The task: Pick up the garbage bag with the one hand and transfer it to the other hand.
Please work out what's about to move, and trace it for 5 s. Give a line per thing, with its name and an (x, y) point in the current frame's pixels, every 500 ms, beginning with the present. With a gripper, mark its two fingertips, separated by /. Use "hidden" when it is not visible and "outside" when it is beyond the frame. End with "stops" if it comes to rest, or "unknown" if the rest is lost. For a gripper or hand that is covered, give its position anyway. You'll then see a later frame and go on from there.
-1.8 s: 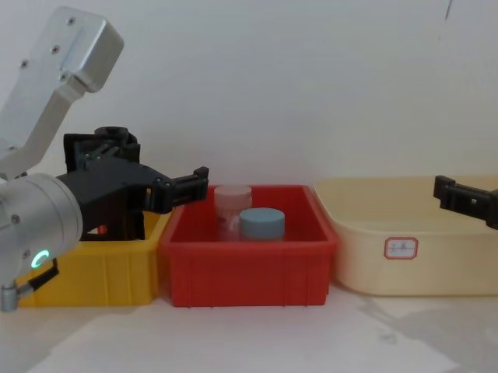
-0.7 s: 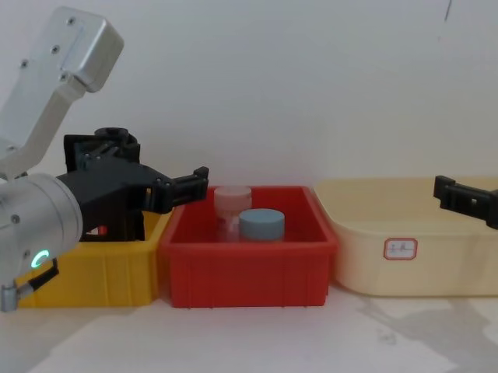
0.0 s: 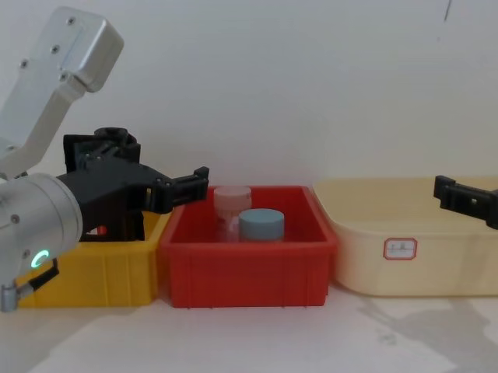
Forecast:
black garbage bag roll: (103, 214) (103, 214) (103, 214) (103, 214) (103, 214) (103, 214) (101, 213) (101, 206) (116, 164) (155, 95) (208, 79)
robot's left gripper: (144, 149)/(208, 174) (129, 169)/(195, 191) (79, 175)/(147, 192) (37, 150)/(105, 163) (52, 157)/(116, 168) (69, 166)/(130, 176) (84, 172)/(129, 179) (93, 174)/(122, 178) (107, 123)/(134, 127) (137, 33)/(164, 32) (201, 42)/(226, 37)

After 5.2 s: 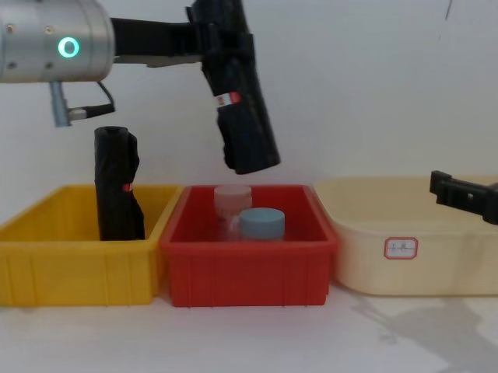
black garbage bag roll: (233, 86) (277, 87) (292, 86) (298, 86) (299, 85) (300, 85) (297, 85) (293, 84) (288, 83) (289, 99) (293, 126)
robot's left gripper: (228, 48)/(253, 43) (275, 48)/(300, 45) (293, 49)/(318, 46) (298, 49)/(324, 47) (300, 49)/(325, 47) (300, 49)/(326, 47) (300, 48)/(326, 47) (300, 48)/(326, 47) (300, 48)/(326, 47) (300, 48)/(326, 47) (290, 49)/(338, 46)
robot's right gripper: (431, 172)/outside (411, 156)/(479, 140) (378, 152)/(442, 138) (351, 142)/(413, 143) (316, 136)/(377, 144) (284, 119)/(345, 128) (259, 114)/(321, 121) (240, 112)/(303, 117) (243, 112)/(288, 115) (245, 112)/(283, 114) (250, 112)/(287, 115)

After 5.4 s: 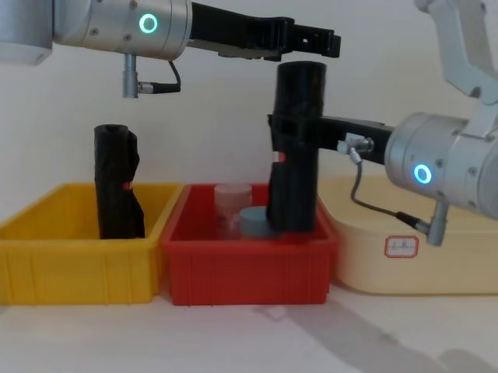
black garbage bag roll: (296, 148) (323, 148) (359, 137) (392, 170) (426, 203) (459, 235) stops
robot's left gripper: (286, 49)/(342, 46) (286, 49)/(342, 46) (286, 49)/(342, 46) (286, 49)/(342, 46) (286, 49)/(342, 46) (272, 65)/(327, 63) (225, 108)/(282, 106) (164, 151)/(224, 149) (137, 171)/(198, 168) (128, 178)/(189, 174) (126, 180)/(187, 176)
robot's right gripper: (274, 113)/(311, 115) (305, 114)/(341, 114) (340, 92)/(375, 94) (398, 47)/(432, 56) (441, 34)/(475, 47) (454, 32)/(488, 46) (453, 30)/(496, 48) (448, 26)/outside (434, 33)/(492, 51) (394, 49)/(451, 55) (336, 75)/(390, 68)

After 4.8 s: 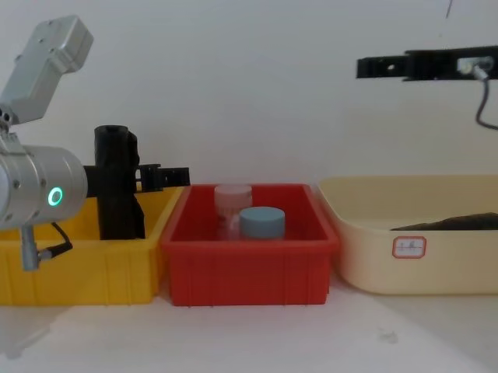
toothpick jar with blue lid: (261, 248) (261, 248) (261, 248) (261, 248) (261, 248) (261, 248) (261, 248) (261, 248) (261, 248) (261, 248) (258, 229)
robot's right gripper: (357, 63)/(412, 61) (312, 90)/(365, 79) (290, 113)/(343, 105) (267, 141)/(320, 134) (248, 165)/(301, 154) (237, 186)/(288, 170) (233, 201)/(282, 179) (228, 211)/(276, 187) (228, 220)/(275, 195) (231, 228)/(277, 203) (237, 222)/(268, 205)

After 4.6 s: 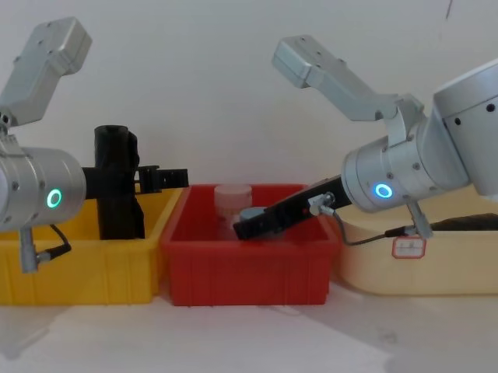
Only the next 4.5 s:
toothpick jar with blue lid: (261, 248) (257, 225) (263, 205) (311, 202) (358, 199) (384, 208) (361, 221) stops
robot's right gripper: (232, 228)/(275, 204) (236, 218)/(268, 202) (228, 164)/(262, 154) (264, 65)/(300, 67) (346, 43)/(381, 49) (406, 66)/(453, 77) (410, 42)/(457, 63) (410, 20)/(457, 41) (384, 26)/(433, 39) (370, 31)/(418, 40)

